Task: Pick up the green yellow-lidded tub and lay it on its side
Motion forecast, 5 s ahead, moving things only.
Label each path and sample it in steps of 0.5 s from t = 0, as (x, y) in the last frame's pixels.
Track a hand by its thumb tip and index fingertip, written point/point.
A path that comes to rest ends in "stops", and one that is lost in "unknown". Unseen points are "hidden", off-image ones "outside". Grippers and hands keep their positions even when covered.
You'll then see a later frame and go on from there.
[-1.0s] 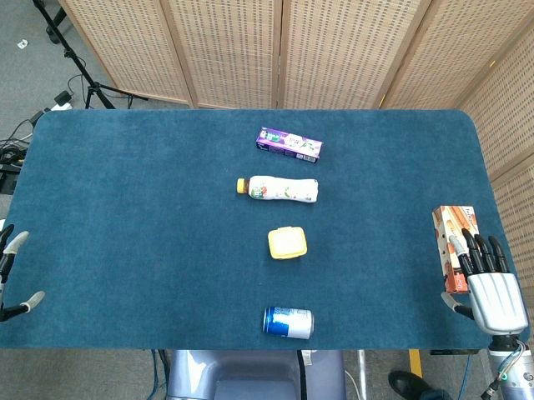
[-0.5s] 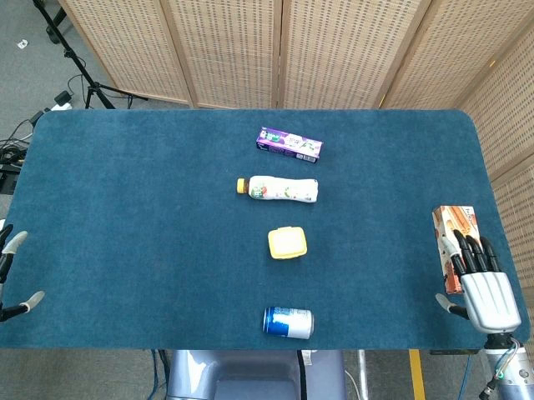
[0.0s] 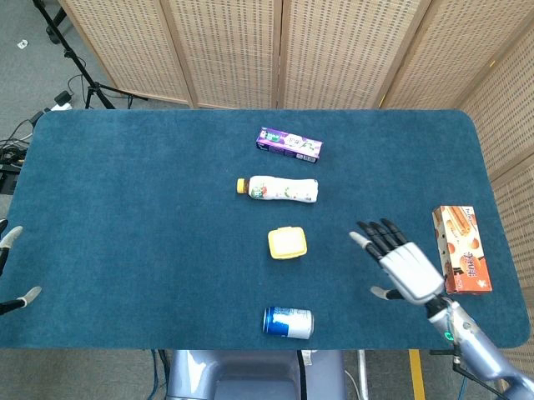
green tub with yellow lid: (287, 242) (287, 242) (287, 242) (288, 242) (295, 240) (368, 242) (370, 258) (369, 262) (369, 262) (369, 262) (364, 259)
left robot hand: (39, 288)/(21, 228) (38, 284)/(18, 223) (35, 282)/(15, 221) (34, 282)/(13, 220) (35, 282)/(15, 221) (40, 285)/(23, 224) (44, 287)/(28, 227) stops
right robot hand: (372, 289)/(351, 233) (312, 279)/(279, 232) (290, 268)/(260, 225) (292, 262)/(270, 227) (295, 258)/(278, 222) (368, 260)/(352, 222) (372, 275)/(359, 238) (374, 282)/(352, 239) (364, 285)/(335, 238) (363, 279)/(343, 241) (358, 277)/(341, 242)

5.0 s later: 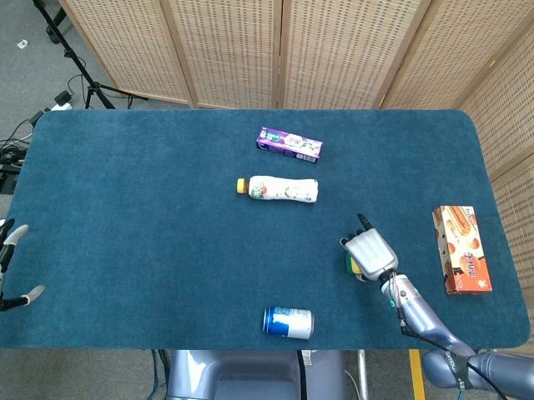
green tub with yellow lid: (364, 259) (348, 252) (359, 242) (353, 250) (362, 251) (364, 251) (364, 251) (362, 250) (354, 247) (341, 243) (341, 246)
left robot hand: (43, 288)/(28, 226) (46, 288)/(32, 228) (51, 289)/(38, 229) (49, 289)/(37, 228) (49, 289)/(35, 229) (47, 289)/(34, 229) (46, 288)/(32, 227) (46, 288)/(32, 227) (47, 288)/(34, 227) (49, 288)/(36, 227) (52, 289)/(40, 228)
right robot hand: (358, 277)/(341, 242) (343, 266)/(338, 234) (348, 254)/(355, 225) (345, 262)/(351, 216) (355, 264)/(351, 216) (357, 274)/(338, 225) (356, 273)/(330, 226) (356, 267)/(337, 230) (349, 261)/(339, 229) (335, 255)/(336, 223) (336, 256)/(340, 226)

